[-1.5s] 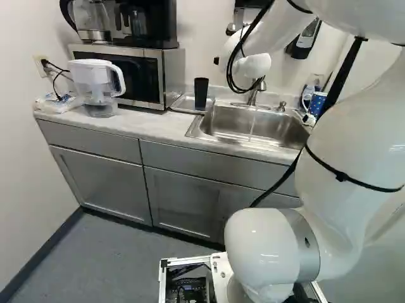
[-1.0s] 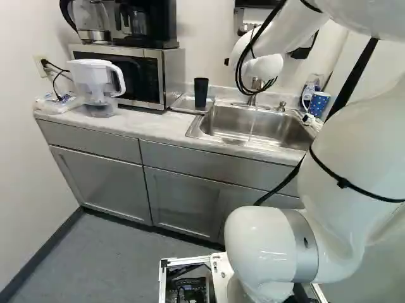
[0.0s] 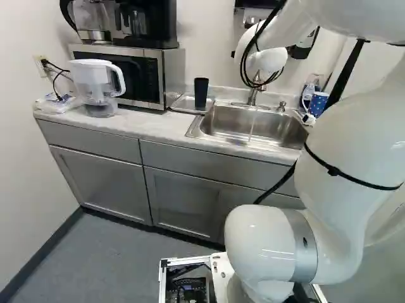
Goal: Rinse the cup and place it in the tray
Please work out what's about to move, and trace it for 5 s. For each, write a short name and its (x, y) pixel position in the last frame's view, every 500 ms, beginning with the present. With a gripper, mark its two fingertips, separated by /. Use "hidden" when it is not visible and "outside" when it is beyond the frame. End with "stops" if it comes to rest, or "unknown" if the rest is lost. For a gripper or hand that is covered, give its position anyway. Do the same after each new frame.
robot gripper: (235, 59)/(258, 68) (236, 58)/(257, 69) (236, 57)/(257, 71) (235, 58)/(256, 71) (236, 58)/(257, 71) (236, 58)/(257, 72) (235, 60)/(256, 73) (234, 62)/(256, 74) (233, 65)/(256, 75) (233, 64)/(255, 74) (228, 61)/(250, 74)

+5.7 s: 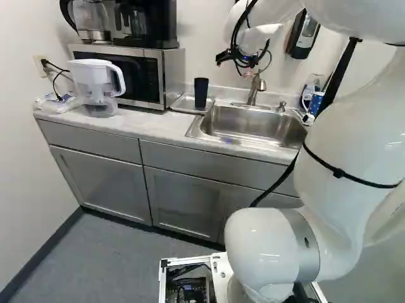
robot gripper: (219, 66)/(244, 77) (216, 76)/(245, 80) (219, 84)/(249, 85) (226, 88)/(258, 90) (234, 90)/(266, 93) stops

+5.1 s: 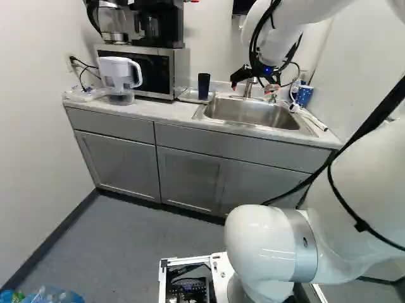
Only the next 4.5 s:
robot gripper: (234, 90)/(266, 93) (234, 90)/(266, 93) (234, 90)/(266, 93) (234, 90)/(266, 93) (234, 90)/(266, 93) (232, 92)/(264, 96) (229, 97)/(260, 104) (224, 104)/(254, 116) (218, 115)/(247, 135) (214, 127)/(243, 152)

